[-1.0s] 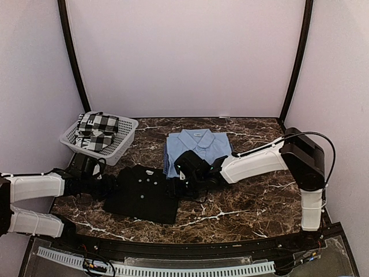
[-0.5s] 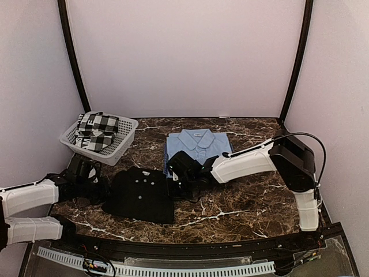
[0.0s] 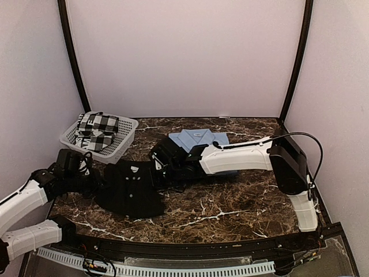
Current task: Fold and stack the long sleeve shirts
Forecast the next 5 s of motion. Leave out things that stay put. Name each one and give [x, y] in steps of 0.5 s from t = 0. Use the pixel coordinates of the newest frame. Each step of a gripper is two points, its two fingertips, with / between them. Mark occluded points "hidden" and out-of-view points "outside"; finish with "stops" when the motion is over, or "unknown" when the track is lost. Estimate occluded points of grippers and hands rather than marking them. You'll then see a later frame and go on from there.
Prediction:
black button-up shirt: [130, 189] [132, 177] [160, 153] [191, 142] [202, 143] [203, 146] [202, 149] stops
robot's left gripper: [111, 185]/[111, 185] [110, 168]/[111, 168] [141, 144]/[141, 143] [173, 134]/[174, 133] [178, 143]/[178, 142] [172, 156]/[175, 154] [157, 154]/[168, 149] [136, 146]/[152, 137] [127, 145]/[144, 136] stops
robot's right gripper: [148, 187]/[148, 187] [144, 172]/[144, 172] [180, 147]/[181, 147] [215, 135]/[215, 135] [224, 138]/[225, 138] [231, 143]/[241, 144] [224, 136]/[235, 137] [175, 142]/[192, 141] [144, 148]/[161, 146] [141, 150]/[158, 149] [146, 147]/[162, 151]

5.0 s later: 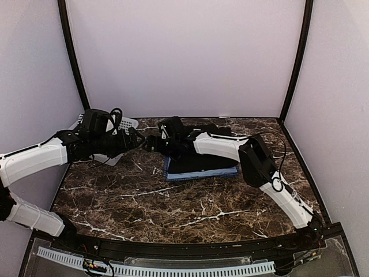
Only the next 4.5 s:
black button-up shirt: [202, 150] [222, 152] [254, 164] [280, 176] [291, 182] stops
light blue collared shirt: [200, 154] [221, 156] [252, 169] [278, 181] [289, 187] stops
dark blue checked shirt: [199, 158] [220, 160] [250, 172] [276, 183] [286, 190] stops
robot's left gripper: [127, 147]/[144, 139] [126, 147]/[144, 139] [127, 148]/[144, 139] [130, 149]/[147, 140] [134, 152]/[150, 142] [137, 153]/[154, 144] [143, 147]/[161, 141] [134, 126]/[152, 120] [130, 122]/[149, 116] [130, 122]/[149, 116]
robot's right gripper: [145, 147]/[161, 151] [169, 140]/[186, 148] [203, 140]/[217, 152] [230, 153]/[242, 169] [236, 165]/[250, 180] [225, 153]/[242, 163] [219, 129]/[236, 136] [228, 107]/[246, 113] [231, 111]/[249, 117] [232, 110]/[251, 117]

